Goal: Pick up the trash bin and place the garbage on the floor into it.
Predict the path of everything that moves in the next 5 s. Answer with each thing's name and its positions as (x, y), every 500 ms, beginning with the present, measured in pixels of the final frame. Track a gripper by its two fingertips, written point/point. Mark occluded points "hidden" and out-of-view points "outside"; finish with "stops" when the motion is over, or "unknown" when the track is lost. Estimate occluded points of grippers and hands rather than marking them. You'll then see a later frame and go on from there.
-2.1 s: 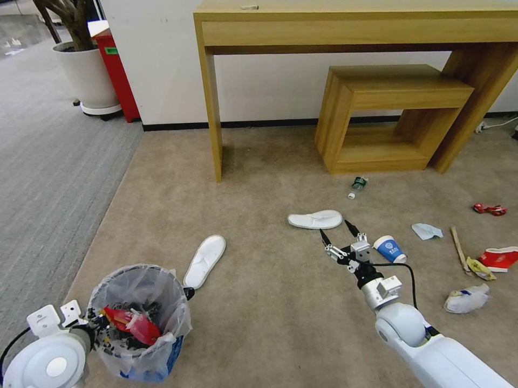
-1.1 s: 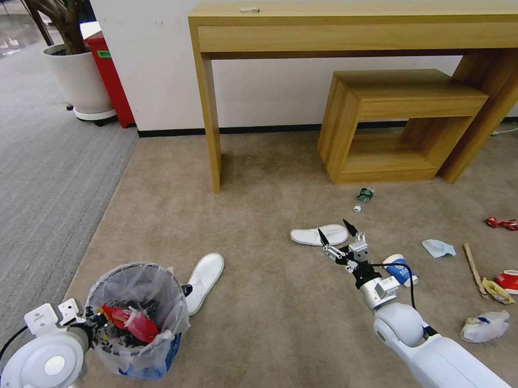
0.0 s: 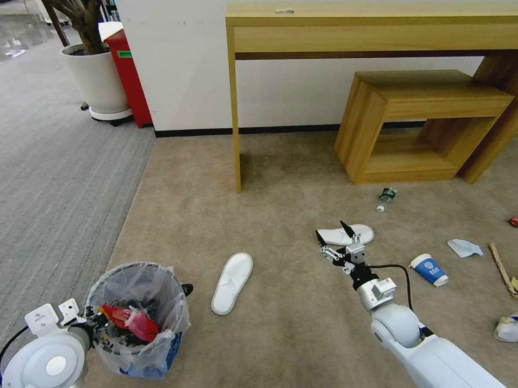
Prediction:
white slipper: (232, 284) (234, 285) (231, 306) (231, 309) (231, 312) stops
robot's left gripper: (99, 319)/(99, 319) (101, 319)/(101, 319) (102, 319)/(102, 319) (102, 319)/(102, 319) (101, 319)/(101, 319) (104, 320)/(104, 320) (106, 323)/(106, 323) stops
robot's right gripper: (341, 223)/(316, 233) (340, 223)/(316, 233) (340, 224)/(316, 234) (339, 224)/(313, 235) (331, 228)/(303, 242) (306, 247)/(286, 274) (296, 259)/(281, 291) (289, 270)/(277, 303) (287, 270)/(274, 301) (285, 266)/(271, 294) (278, 264)/(261, 290)

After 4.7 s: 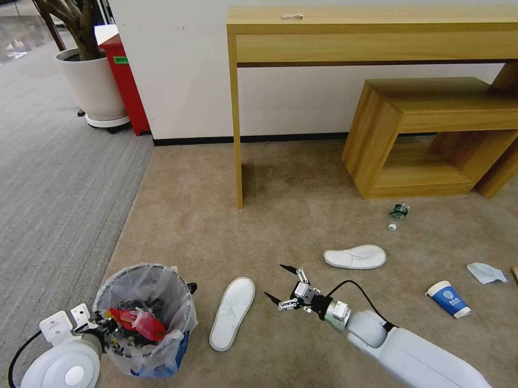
robot's right gripper: (281, 266)/(265, 294) (274, 264)/(260, 292) (270, 265)/(260, 295) (269, 271)/(264, 301) (268, 270)/(263, 300) (257, 269)/(250, 298) (243, 276)/(238, 304) (242, 281)/(238, 309) (244, 286)/(240, 314) stops

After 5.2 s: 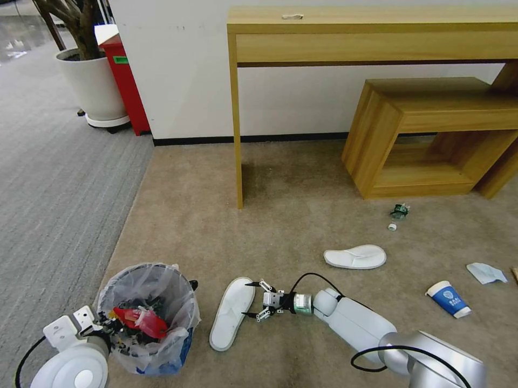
blue trash bin with plastic liner: (148, 318) (150, 318) (150, 319) (151, 319) (152, 320) (155, 323) stops
robot's right gripper: (247, 286)/(244, 314) (246, 284)/(244, 311) (245, 283)/(242, 310) (241, 280)/(238, 308) (239, 280)/(236, 308) (231, 284)/(229, 312) (229, 291)/(227, 318) (231, 302)/(230, 316) (233, 305)/(232, 311) (234, 307)/(234, 307) (233, 306)/(233, 306)

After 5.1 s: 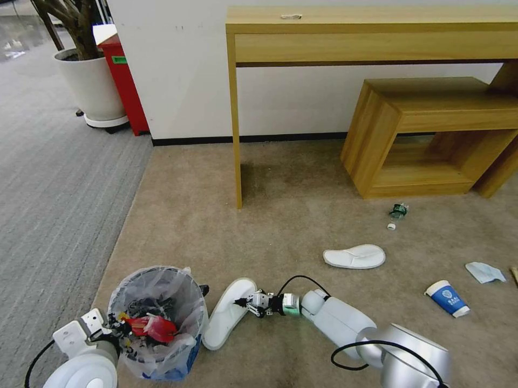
white slipper: (229, 314) (240, 300) (270, 291) (290, 281) (286, 263) (271, 245) (252, 236) (227, 236) (203, 244) (183, 254) (163, 269)
blue trash bin with plastic liner: (158, 323) (155, 322) (153, 318) (155, 316) (164, 314) (168, 315) (169, 319) (169, 317) (169, 314) stops
robot's left gripper: (122, 325)/(122, 325) (118, 323)/(118, 323) (116, 321)/(116, 321) (120, 321)/(120, 321) (131, 319)/(131, 319) (134, 314)/(135, 314) (132, 310)/(132, 310) (132, 310)/(133, 310) (133, 308)/(133, 308) (135, 309)/(135, 309) (138, 306)/(138, 306)
robot's right gripper: (234, 302)/(234, 303) (244, 290)/(244, 290) (277, 285)/(277, 285) (301, 274)/(301, 274) (296, 258)/(296, 258) (284, 238)/(284, 238) (269, 227)/(269, 227) (246, 229)/(246, 229) (227, 233)/(226, 233) (209, 243)/(209, 243) (194, 255)/(193, 255)

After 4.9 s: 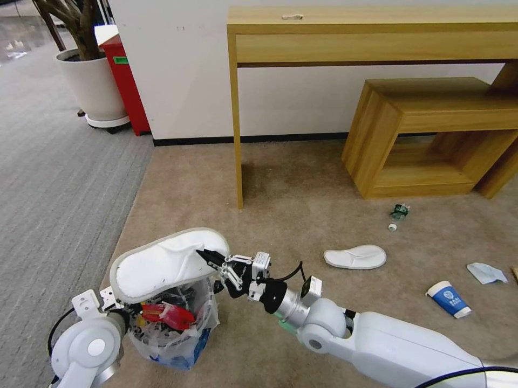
white slipper: (168, 265) (147, 278) (124, 265) (104, 269) (101, 281) (103, 291) (109, 298) (119, 299) (132, 309) (141, 308) (146, 298)
blue trash bin with plastic liner: (171, 313) (173, 309) (173, 308) (175, 307) (175, 306) (176, 306) (176, 307) (175, 307) (172, 306) (170, 304) (169, 302)
robot's right gripper: (199, 253)/(199, 253) (181, 264)/(181, 264) (165, 258)/(165, 258) (146, 259)/(146, 260) (142, 274)/(142, 274) (143, 284)/(143, 284) (144, 292)/(144, 292) (154, 292)/(154, 292) (165, 288)/(155, 297) (182, 283)/(158, 305) (201, 271)/(176, 293)

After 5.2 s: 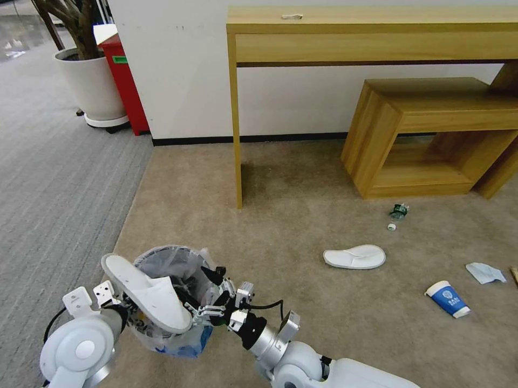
white slipper: (148, 294) (139, 291) (144, 299) (150, 307) (155, 313) (162, 317) (170, 313) (178, 310) (185, 307) stops
blue trash bin with plastic liner: (169, 302) (165, 300) (169, 309) (174, 319) (180, 327) (187, 332) (187, 325) (187, 318) (187, 312) stops
robot's left gripper: (136, 299)/(136, 299) (127, 296)/(127, 296) (129, 294)/(129, 294) (143, 311)/(144, 311) (140, 319)/(141, 319) (151, 332)/(152, 332) (150, 318)/(150, 318) (155, 308)/(156, 308) (151, 305)/(152, 305) stops
robot's right gripper: (203, 270)/(178, 292) (236, 248)/(213, 264) (297, 213)/(274, 222) (352, 210)/(325, 217) (360, 230)/(333, 239) (361, 241)/(333, 252) (377, 249)/(347, 259) (395, 245)/(361, 255) (405, 237)/(369, 246) (406, 239)/(370, 247) (415, 240)/(377, 247)

